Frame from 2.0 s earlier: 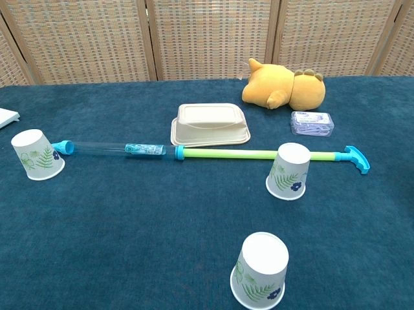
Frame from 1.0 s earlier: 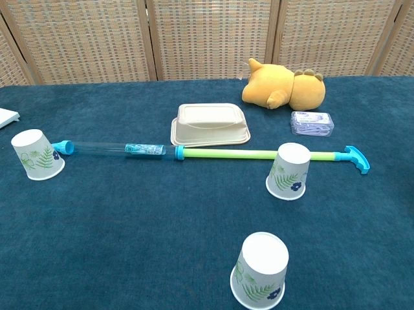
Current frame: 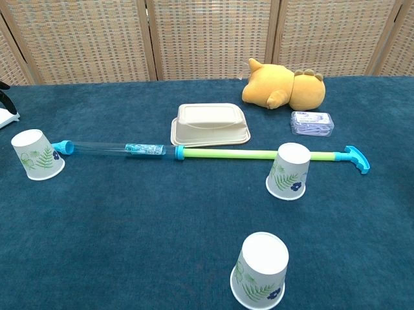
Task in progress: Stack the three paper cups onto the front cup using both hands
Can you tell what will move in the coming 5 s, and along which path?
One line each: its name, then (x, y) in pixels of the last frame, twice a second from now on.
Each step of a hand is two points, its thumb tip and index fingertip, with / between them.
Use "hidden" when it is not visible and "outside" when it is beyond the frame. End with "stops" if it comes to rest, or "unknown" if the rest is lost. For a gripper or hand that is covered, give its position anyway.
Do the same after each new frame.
white paper cup with leaf print: (38, 155) (38, 155) (38, 152) (52, 139) (111, 129) (171, 139) (219, 166) (248, 194) (257, 209) (254, 218) (263, 254)
left robot hand: (0, 149)/(15, 114) (13, 158)/(30, 125) (20, 153)/(31, 128) (37, 139)/(45, 115) (94, 129)/(105, 101) (150, 138)/(167, 105) (194, 162)/(216, 126) (222, 188)/(247, 150) (232, 201)/(259, 164) (229, 209)/(257, 174) (226, 233)/(274, 180)

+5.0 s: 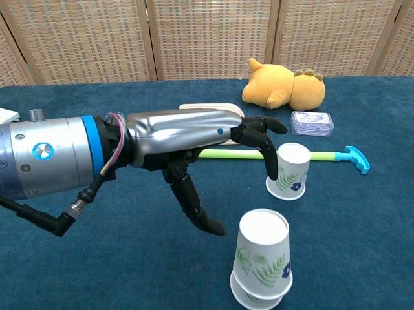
white paper cup with leaf print: (263, 254) (262, 262) stops
white paper cup with leaf print: (289, 172) (289, 172) (289, 172) (289, 172) (289, 172) (289, 172) (289, 173) (290, 171) (290, 163) (297, 169) (302, 175)
left robot hand: (226, 233)/(274, 180) (211, 205)/(261, 136) outside outside outside outside outside outside outside outside outside
right robot hand: outside outside outside (397, 154)/(371, 107) (348, 166)/(322, 121) (307, 175)/(284, 135) (304, 179)/(287, 147) (302, 178)/(288, 146) (305, 170)/(287, 135) (318, 177)/(292, 136) (327, 185)/(296, 139)

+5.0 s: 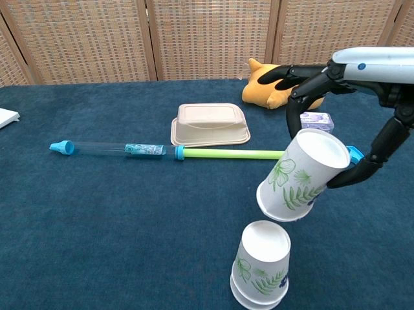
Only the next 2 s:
white paper cup with leaf print: (302, 175) (302, 194) (299, 205) (291, 219) (272, 237)
right robot hand: (327, 185)/(296, 139) (328, 206)/(295, 156) (327, 218)/(292, 168) (319, 232)/(283, 182) (309, 231)/(258, 173)

